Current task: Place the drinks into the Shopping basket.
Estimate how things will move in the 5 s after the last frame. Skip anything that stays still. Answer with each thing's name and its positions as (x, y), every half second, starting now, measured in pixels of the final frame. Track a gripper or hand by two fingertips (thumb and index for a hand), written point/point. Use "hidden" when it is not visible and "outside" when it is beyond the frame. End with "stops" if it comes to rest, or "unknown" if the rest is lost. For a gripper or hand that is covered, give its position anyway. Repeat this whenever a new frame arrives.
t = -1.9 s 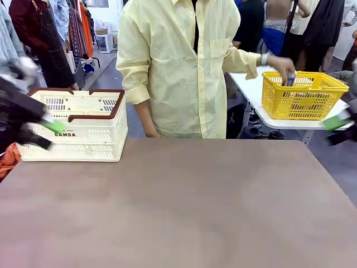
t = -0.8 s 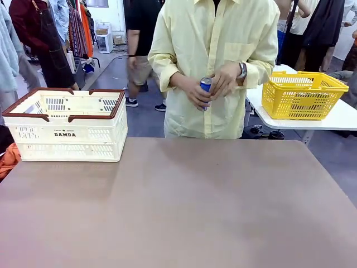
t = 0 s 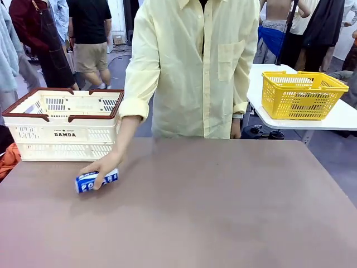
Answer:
blue Pocari Sweat can: (97, 181) (91, 187) (93, 187) (94, 189) (97, 194) (100, 198) (102, 201) stops
hand on the left: (96, 188)/(80, 173) (94, 195)/(70, 184) (98, 192)/(68, 178) (103, 190)/(70, 178) (109, 193)/(74, 183) (114, 197)/(77, 188) (118, 203)/(81, 197) (122, 209)/(84, 204) (134, 188)/(105, 186) (147, 160)/(132, 163) (157, 138)/(152, 145)
hand on the right: (232, 137)/(235, 143) (229, 142)/(231, 149) (230, 143)/(232, 150) (231, 143)/(233, 150) (231, 144)/(233, 150) (231, 144)/(234, 151) (232, 144)/(234, 151) (233, 144)/(235, 151) (229, 144)/(231, 151) (225, 145)/(227, 152) (221, 145)/(223, 152)

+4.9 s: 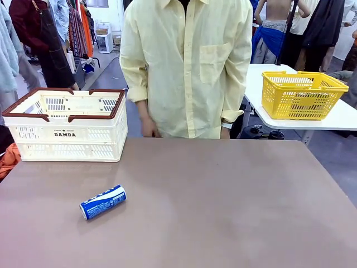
blue Pocari Sweat can: (103, 202) (103, 202) (103, 202) (103, 202) (103, 202) (103, 202) (103, 202) (103, 202) (103, 202) (84, 190) (56, 173)
blue Pocari Sweat can: hidden hidden hidden hidden hidden hidden hidden hidden (314, 66) (304, 83) (284, 116)
left gripper: outside outside (110, 189)/(76, 186) (113, 192)/(79, 189) (111, 195)/(86, 188) (107, 197)/(95, 184) (107, 210)/(97, 194) (109, 213)/(100, 197) (109, 212)/(101, 199) (90, 199)/(83, 187) (65, 182)/(57, 169)
hand on the left: (158, 138)/(153, 145) (153, 139)/(148, 146) (148, 140)/(144, 148) (149, 141)/(145, 149) (158, 141)/(154, 149) (170, 142)/(166, 150) (173, 142)/(169, 151) (173, 142)/(169, 151) (172, 142)/(168, 151) (169, 142)/(165, 150) (166, 140)/(162, 149)
hand on the right: (221, 145)/(223, 152) (220, 144)/(222, 151) (219, 142)/(221, 150) (221, 139)/(225, 147) (247, 118)/(253, 123) (287, 86)/(297, 85) (298, 88)/(308, 88) (296, 96)/(305, 96) (303, 77)/(312, 75) (296, 82)/(308, 80) (275, 116)/(291, 118)

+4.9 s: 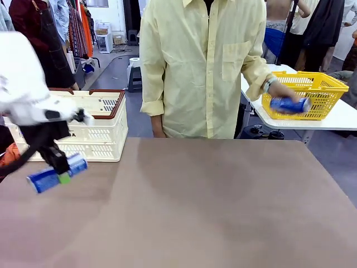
blue Pocari Sweat can: (57, 173) (51, 171) (52, 137) (70, 92) (87, 83) (89, 90) (89, 102) (90, 118) (91, 130) (92, 134) (92, 138)
blue Pocari Sweat can: (290, 105) (262, 159) (252, 205) (253, 228) stops
left gripper: (66, 183)/(58, 170) (60, 180)/(52, 167) (63, 143)/(51, 133) (82, 93)/(65, 90) (98, 84)/(79, 86) (99, 92)/(80, 92) (99, 104)/(80, 103) (99, 120)/(81, 120) (99, 126)/(81, 128) (93, 105)/(75, 112) (87, 83)/(69, 97)
hand on the left: (166, 141)/(162, 149) (164, 139)/(160, 146) (161, 137)/(158, 143) (159, 135)/(157, 140) (160, 135)/(158, 140) (160, 135)/(158, 140) (160, 137)/(158, 142) (160, 139)/(156, 146) (154, 141)/(150, 149) stops
hand on the right: (281, 106)/(296, 107) (252, 158)/(270, 166) (241, 207)/(265, 212) (239, 235)/(273, 238) (237, 236)/(276, 245) (237, 237)/(277, 248) (234, 221)/(272, 228) (225, 179)/(253, 179) (221, 135)/(226, 142) (232, 126)/(237, 131) (242, 116)/(248, 120)

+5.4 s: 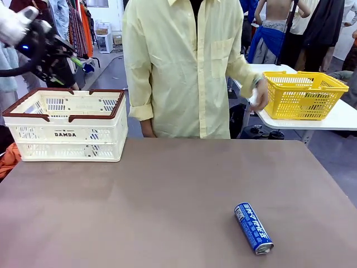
green Chilsung cider can: (309, 101) (315, 88) (321, 74) (317, 66) (271, 80) (224, 94) (206, 95) (195, 93) (208, 118) (221, 143) (226, 154)
left gripper: (82, 65)/(64, 84) (60, 79)/(52, 102) (38, 93)/(40, 119) (21, 104)/(30, 133) stops
right gripper: outside outside outside outside outside outside outside (314, 164)/(338, 165) (300, 171)/(325, 172) (286, 178)/(312, 179) outside
hand on the left: (157, 141)/(153, 150) (162, 142)/(158, 150) (167, 143)/(163, 151) (171, 142)/(168, 151) (173, 136)/(170, 144) (174, 130)/(172, 137) (185, 113)/(186, 118) (198, 92)/(201, 96) (209, 114)/(214, 122) (220, 136)/(227, 148) (203, 138)/(207, 149)
hand on the right: (250, 109)/(257, 111) (276, 90)/(284, 90) (301, 71)/(311, 68) (313, 58)/(322, 55) (271, 68)/(274, 75) (228, 77)/(225, 94) (209, 79)/(203, 92) (196, 79)/(189, 84) (210, 103)/(207, 108) (224, 128)/(226, 133) (227, 139)/(231, 145)

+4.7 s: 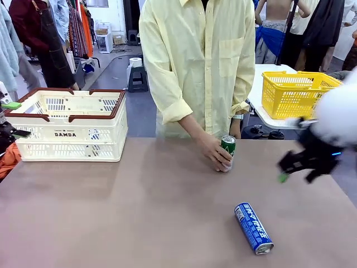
blue Pocari Sweat can: (253, 228) (253, 228) (253, 228) (253, 228) (253, 228) (253, 228) (255, 228) (262, 222) (269, 215) (277, 207) (279, 199)
right gripper: (280, 181)/(307, 181) outside (331, 174)/(354, 183) (279, 188)/(303, 189) (240, 206)/(266, 202) (234, 218)/(261, 211) (238, 225)/(266, 219) (246, 221)/(272, 215) (254, 215)/(278, 209) (262, 208)/(283, 203) (264, 199)/(287, 194)
hand on the left: (224, 145)/(232, 158) (190, 133)/(191, 143) (156, 137)/(153, 145) (148, 140)/(144, 148) (147, 140)/(143, 149) (149, 140)/(145, 149) (155, 140)/(151, 149) (159, 140)/(155, 149) (162, 141)/(159, 149) stops
hand on the right: (230, 137)/(234, 142) (225, 140)/(229, 146) (215, 141)/(218, 148) (212, 141)/(215, 149) (211, 142)/(215, 149) (215, 142)/(218, 150) (221, 143)/(224, 150) (224, 144)/(228, 151) (227, 144)/(231, 152) stops

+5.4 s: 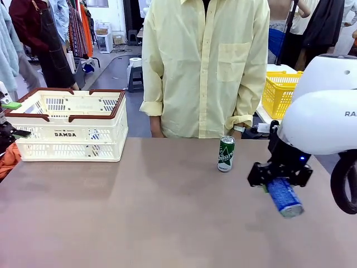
blue Pocari Sweat can: (282, 192) (183, 202) (151, 205) (136, 207) (134, 209) (137, 212) stops
right gripper: (266, 192)/(291, 187) (170, 201)/(193, 198) (139, 204)/(161, 202) (126, 205)/(146, 204) (124, 204)/(145, 204) (120, 207)/(148, 206) (119, 208)/(150, 207) (138, 190)/(171, 187) (211, 152)/(238, 157) (316, 121)/(322, 147) (350, 119)/(345, 154)

